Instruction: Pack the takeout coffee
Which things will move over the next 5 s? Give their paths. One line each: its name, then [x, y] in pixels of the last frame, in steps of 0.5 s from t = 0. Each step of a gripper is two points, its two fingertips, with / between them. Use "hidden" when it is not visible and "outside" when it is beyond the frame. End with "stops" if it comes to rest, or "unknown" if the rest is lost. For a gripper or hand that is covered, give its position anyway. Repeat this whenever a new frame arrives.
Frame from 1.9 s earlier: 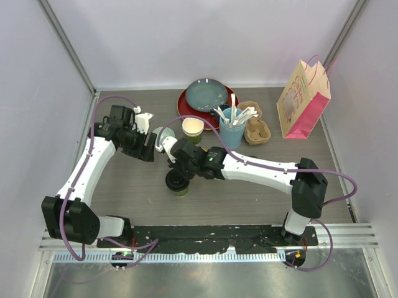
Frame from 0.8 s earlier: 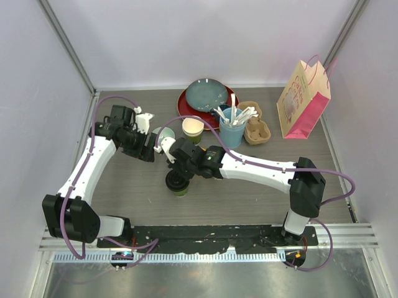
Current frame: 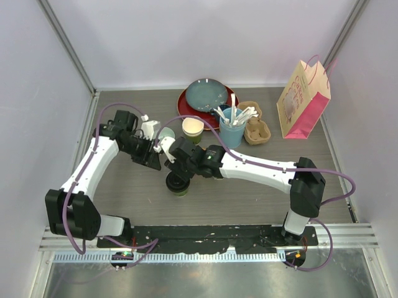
robot's left gripper: [153, 166]/[161, 168] [159, 174]/[165, 175] [162, 176]/[167, 178] [163, 177]/[168, 179] [163, 177]/[168, 179] [163, 177]/[168, 179] [162, 177]/[167, 178] [163, 177]/[166, 178] [164, 179]/[166, 179] [166, 180]/[168, 180] [162, 173]/[168, 175]

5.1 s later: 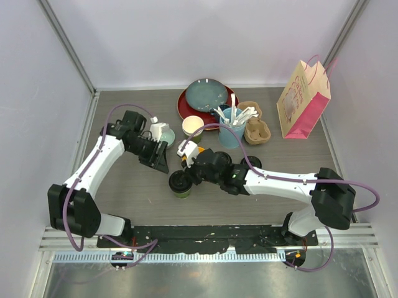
robot's left gripper: [161, 169]/[168, 171] [168, 168]/[176, 173] [169, 168]/[176, 173] [173, 170]/[179, 176] [174, 173]/[180, 179] [174, 176]/[179, 182] [174, 176]/[178, 181] [173, 176]/[177, 181] [172, 176]/[177, 182] [171, 174]/[177, 180] [168, 171]/[173, 176]
robot's right gripper: [184, 172]/[184, 171] [181, 178]/[184, 172] [176, 177]/[185, 166] [189, 185]/[199, 181] [189, 186]/[195, 185] [191, 183]/[195, 183] [189, 185]/[191, 185] [188, 187]/[189, 187] [190, 184]/[191, 183] [188, 183]/[192, 181] [186, 186]/[194, 177]

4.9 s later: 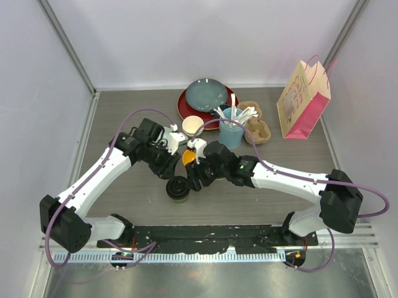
green coffee cup with black lid: [178, 189] [178, 189] [177, 191] [177, 191] [186, 183] [207, 162] [229, 142] [258, 136] [282, 146] stops
robot's left gripper: [169, 172]/[174, 177] [159, 169]/[165, 173] [160, 169]/[166, 173] [160, 169]/[166, 173] [160, 168]/[165, 172] [159, 166]/[165, 171] [159, 164]/[165, 169] [159, 163]/[165, 168] [159, 160]/[165, 165] [159, 157]/[166, 162] [160, 155]/[167, 160]
robot's right gripper: [186, 186]/[195, 178] [175, 181]/[180, 170] [176, 185]/[178, 177] [176, 180]/[177, 177] [183, 177]/[183, 175] [186, 170]/[187, 169] [215, 133]/[216, 132] [277, 124]/[279, 124] [296, 138]/[298, 139] [293, 142]/[299, 143] [289, 112]/[311, 115]

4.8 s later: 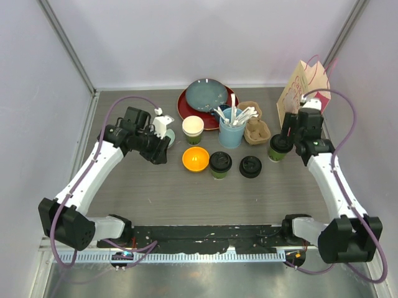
tan and pink paper bag: [303, 101] [303, 101] [303, 101] [312, 81] [302, 42] [166, 101] [167, 166] [163, 178] stops
robot's left gripper: [160, 156]/[166, 161] [160, 151]/[167, 156] [161, 150]/[168, 155] [160, 150]/[167, 155] [146, 144]/[155, 147] [107, 138]/[117, 137] [97, 136]/[107, 135] [98, 136]/[109, 134] [103, 136]/[113, 134] [110, 135]/[122, 135] [112, 135]/[124, 136]
robot's right gripper: [287, 131]/[306, 134] [304, 68]/[327, 70] [298, 81]/[315, 80] [308, 80]/[308, 80] [271, 20]/[271, 20] [164, 105]/[164, 105] [164, 175]/[164, 175] [160, 183]/[160, 183] [155, 190]/[153, 168] [182, 122]/[198, 98] [278, 78]/[288, 78]

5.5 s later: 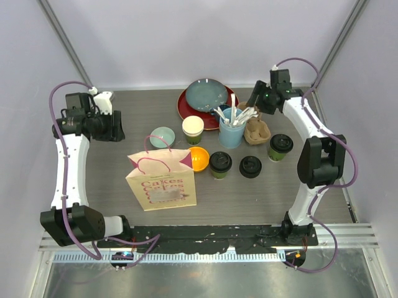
brown cardboard cup carrier: [254, 122] [254, 122] [254, 122] [254, 122] [254, 122] [254, 120] [255, 117] [256, 114] [249, 98] [242, 82] [235, 67]
robot's left gripper: [112, 135]/[124, 136] [114, 138]/[126, 140] [115, 139]/[127, 141] [116, 139]/[128, 143] [116, 139]/[128, 143] [116, 139]/[128, 143] [116, 139]/[128, 143] [116, 139]/[128, 143] [117, 137]/[129, 140] [116, 127]/[127, 132] [136, 131]/[146, 147]
robot's right gripper: [248, 105]/[260, 110] [252, 110]/[263, 117] [246, 112]/[254, 120] [247, 113]/[254, 120] [251, 116]/[259, 122] [253, 119]/[257, 122] [256, 119]/[256, 119] [258, 112]/[258, 112] [263, 103]/[263, 103] [271, 76]/[271, 76] [242, 64]/[242, 64]

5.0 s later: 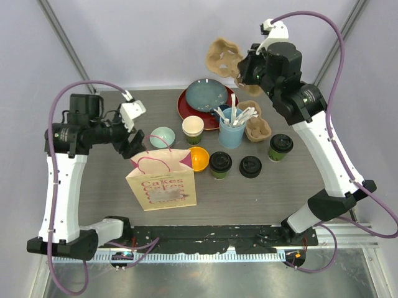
tan and pink paper bag: [162, 179] [164, 179] [167, 178] [169, 177] [169, 175] [170, 168] [170, 165] [170, 163] [166, 167] [171, 163] [164, 166]
brown cardboard cup carrier: [234, 66] [214, 80] [193, 97] [172, 122] [166, 147] [171, 158] [182, 165] [175, 164] [166, 168] [171, 164] [161, 169]
robot's left gripper: [137, 132]/[146, 148] [142, 150]/[149, 163] [147, 159]/[147, 159] [148, 159]/[149, 159] [150, 159]/[151, 159] [149, 156]/[149, 156] [150, 151]/[150, 151] [154, 154]/[154, 155] stops
robot's right gripper: [241, 64]/[241, 64] [221, 75]/[221, 75] [197, 94]/[197, 94] [181, 119]/[181, 119] [173, 142]/[173, 142] [176, 154]/[176, 154] [187, 164]/[187, 164] [178, 159]/[178, 159] [166, 164]/[166, 164] [177, 156]/[177, 156] [164, 162]/[164, 162]

